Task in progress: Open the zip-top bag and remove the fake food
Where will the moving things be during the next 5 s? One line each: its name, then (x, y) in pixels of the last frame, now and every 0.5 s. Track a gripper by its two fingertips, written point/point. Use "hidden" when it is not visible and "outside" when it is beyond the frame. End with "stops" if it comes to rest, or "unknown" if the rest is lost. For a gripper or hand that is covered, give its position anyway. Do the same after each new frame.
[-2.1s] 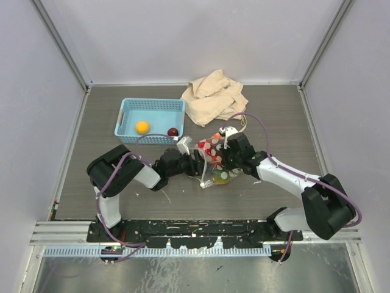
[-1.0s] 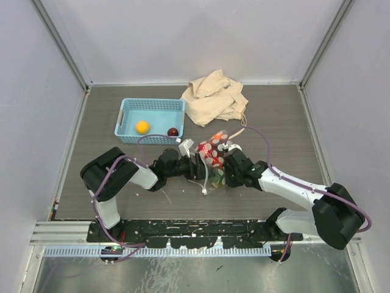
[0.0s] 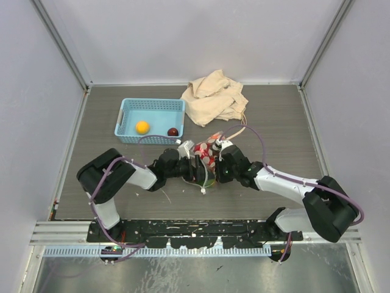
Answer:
polka-dot zip-top bag: (210, 160) (211, 161) (214, 161) (216, 161) (216, 161) (217, 160) (218, 159) (222, 156) (223, 152) (221, 150) (219, 149)
green fake lime: (207, 178) (206, 178) (203, 177) (203, 177) (203, 177) (203, 177) (202, 179) (202, 179) (201, 182) (188, 169) (174, 156)
red-orange fake fruit: (211, 161) (212, 162) (213, 162) (213, 162) (213, 162) (214, 162) (215, 162) (217, 160) (218, 157) (218, 154) (218, 152)
robot's left gripper: (204, 176)/(214, 176) (203, 176)/(212, 176) (203, 176)/(213, 175) (203, 176)/(213, 175) (203, 176)/(213, 175) (203, 176)/(213, 175) (201, 175)/(210, 172) (201, 176)/(210, 172) (201, 178)/(209, 175) (197, 174)/(205, 172) (175, 152)/(184, 150)
robot's right gripper: (214, 177)/(214, 177) (216, 173)/(222, 171) (205, 185)/(214, 180) (201, 188)/(209, 185) (202, 182)/(208, 181) (204, 182)/(207, 182) (211, 184)/(212, 184) (218, 183)/(218, 183) (221, 176)/(222, 176) (218, 167)/(219, 167) (219, 168)/(220, 168)

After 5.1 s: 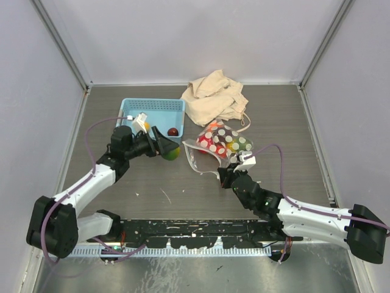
polka-dot zip-top bag: (218, 148) (218, 148) (218, 148) (218, 148) (218, 148) (218, 148) (218, 149) (217, 150) (215, 154) (213, 158) (212, 168)
green fake lime: (171, 152) (156, 137) (154, 124) (155, 119) stops
red-orange fake fruit: (218, 151) (218, 151) (218, 151) (218, 151) (218, 151) (218, 151) (219, 151) (218, 153) (216, 156) (213, 160) (210, 168)
robot's left gripper: (168, 147)/(177, 145) (151, 134)/(162, 129) (147, 123)/(159, 116) (149, 119)/(162, 111) (146, 117)/(162, 109) (143, 121)/(156, 113) (168, 145)/(177, 141) (184, 164)/(192, 162) (191, 173)/(198, 170) stops
robot's right gripper: (219, 168)/(220, 168) (219, 169)/(220, 169) (219, 169)/(219, 169) (219, 169)/(219, 169) (219, 169)/(219, 169) (219, 170)/(219, 170) (219, 170)/(219, 170) (217, 173)/(217, 173) (211, 178)/(211, 178) (208, 183)/(208, 183) (197, 193)/(197, 193)

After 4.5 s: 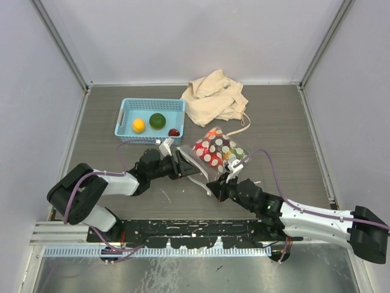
polka-dot zip-top bag: (213, 159) (212, 168) (211, 172) (211, 175) (211, 174) (211, 174) (211, 173) (210, 172) (207, 171) stops
red-orange fake fruit: (213, 160) (210, 169) (210, 173) (211, 176) (211, 176) (211, 176) (212, 174) (210, 171) (207, 169) stops
robot's right gripper: (207, 184)/(208, 184) (196, 193)/(197, 193) (190, 194)/(193, 190) (216, 169)/(221, 167) (228, 158)/(232, 158) (213, 163)/(215, 162) (217, 169)/(218, 169) (217, 168)/(218, 168) (208, 168)/(208, 168) (207, 163)/(208, 163) (208, 163)/(208, 163)

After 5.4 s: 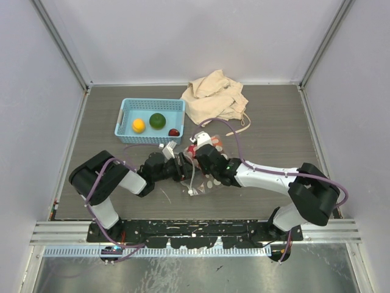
red-orange fake fruit: (203, 166) (207, 170) (204, 168) (202, 168) (201, 168) (200, 167) (193, 173) stops
robot's left gripper: (196, 174)/(202, 171) (196, 173)/(203, 170) (196, 171)/(204, 168) (192, 169)/(201, 167) (190, 166)/(200, 168) (190, 165)/(201, 170) (190, 164)/(201, 170) (186, 168)/(198, 173) (186, 170)/(197, 174) (187, 171)/(197, 174) (189, 172)/(198, 175)
robot's right gripper: (205, 162)/(205, 161) (215, 163)/(215, 163) (213, 169)/(213, 169) (209, 163)/(210, 163) (207, 159)/(208, 158) (203, 159)/(203, 159) (199, 164)/(199, 164) (199, 163)/(200, 163) (199, 164)/(200, 163) (201, 161)/(204, 159) (196, 178)/(205, 173)

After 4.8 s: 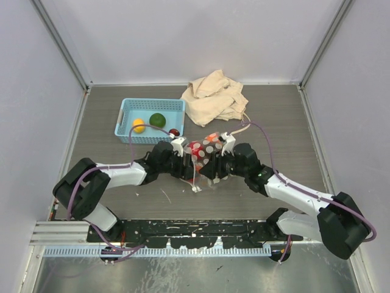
polka-dot zip-top bag: (210, 162) (211, 162) (211, 162) (212, 159) (214, 157) (212, 154) (211, 150) stops
red-orange fake fruit: (194, 172) (194, 172) (194, 173) (191, 171) (193, 170) (187, 167) (180, 163) (165, 148) (153, 135) (149, 129) (146, 125)
robot's left gripper: (188, 171)/(198, 175) (190, 172)/(199, 175) (189, 172)/(198, 175) (186, 171)/(194, 172) (188, 171)/(196, 170) (187, 174)/(193, 173) (177, 166)/(183, 165) (160, 149)/(166, 146) (147, 138)/(156, 134) (144, 134)/(154, 129) (142, 130)/(152, 125)
robot's right gripper: (199, 171)/(207, 168) (190, 182)/(200, 177) (195, 180)/(198, 178) (201, 181)/(201, 181) (208, 182)/(208, 181) (210, 173)/(211, 173) stops

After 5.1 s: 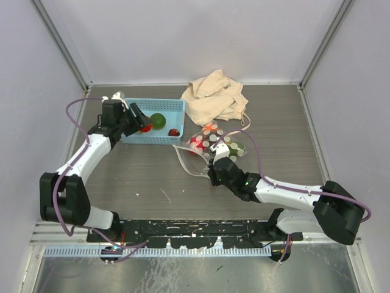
polka-dot zip-top bag: (210, 150) (210, 150) (210, 150) (211, 151) (211, 155) (208, 163) (205, 170) (204, 176) (204, 180) (205, 181) (206, 183)
red-orange fake fruit: (145, 125) (143, 120) (154, 133) stops
yellow-orange fake citrus: (138, 125) (138, 125) (130, 129) (133, 126) (139, 123) stops
robot's left gripper: (140, 128)/(150, 122) (136, 123)/(150, 115) (130, 122)/(148, 113) (153, 144)/(164, 140) (180, 164)/(189, 166) (183, 169)/(192, 169) (179, 169)/(190, 169) (180, 170)/(191, 170) (181, 171)/(189, 171) (183, 173)/(189, 173) (183, 174)/(189, 174)
robot's right gripper: (209, 173)/(210, 172) (209, 172)/(210, 172) (209, 173)/(210, 173) (210, 173)/(211, 173) (208, 176)/(208, 176) (199, 183)/(199, 183) (192, 192)/(192, 192) (185, 194)/(187, 191) (200, 166)/(203, 163) (205, 161)/(206, 161) (198, 162)/(199, 162)

